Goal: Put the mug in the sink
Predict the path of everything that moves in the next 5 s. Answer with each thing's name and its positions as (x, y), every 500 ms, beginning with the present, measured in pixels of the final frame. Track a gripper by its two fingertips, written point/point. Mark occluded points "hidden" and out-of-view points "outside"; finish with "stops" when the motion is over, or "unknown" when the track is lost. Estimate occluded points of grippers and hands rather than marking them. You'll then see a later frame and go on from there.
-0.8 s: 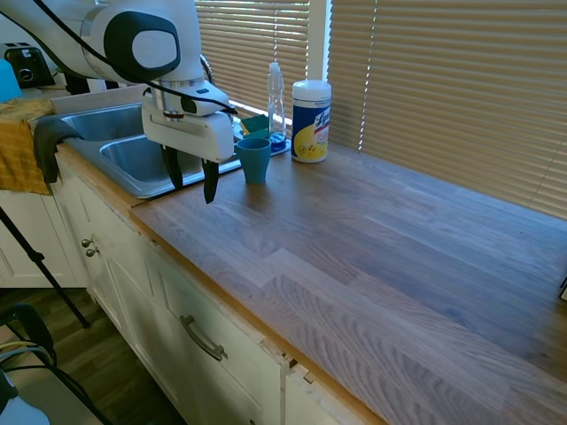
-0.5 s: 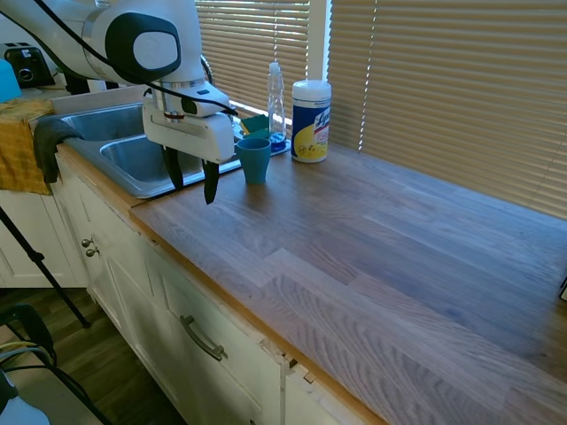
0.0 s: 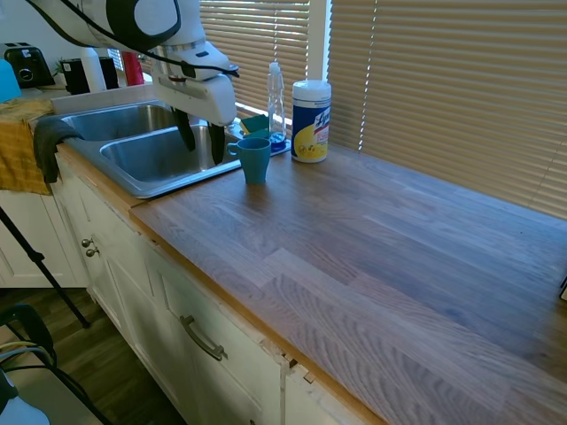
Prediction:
teal mug: (252, 160) (252, 160) (252, 160) (252, 160) (252, 160) (252, 160) (249, 158) (218, 123) (204, 129) (196, 147) (188, 164)
gripper: (221, 160)/(196, 148) (245, 142)/(225, 128) (268, 148)/(252, 135) (270, 167)/(256, 154) (267, 177)/(254, 165) (263, 175)/(257, 169) (261, 169)/(260, 168) (232, 131)/(232, 130) (192, 111)/(191, 111) (188, 143)/(188, 142) (198, 171)/(198, 171)

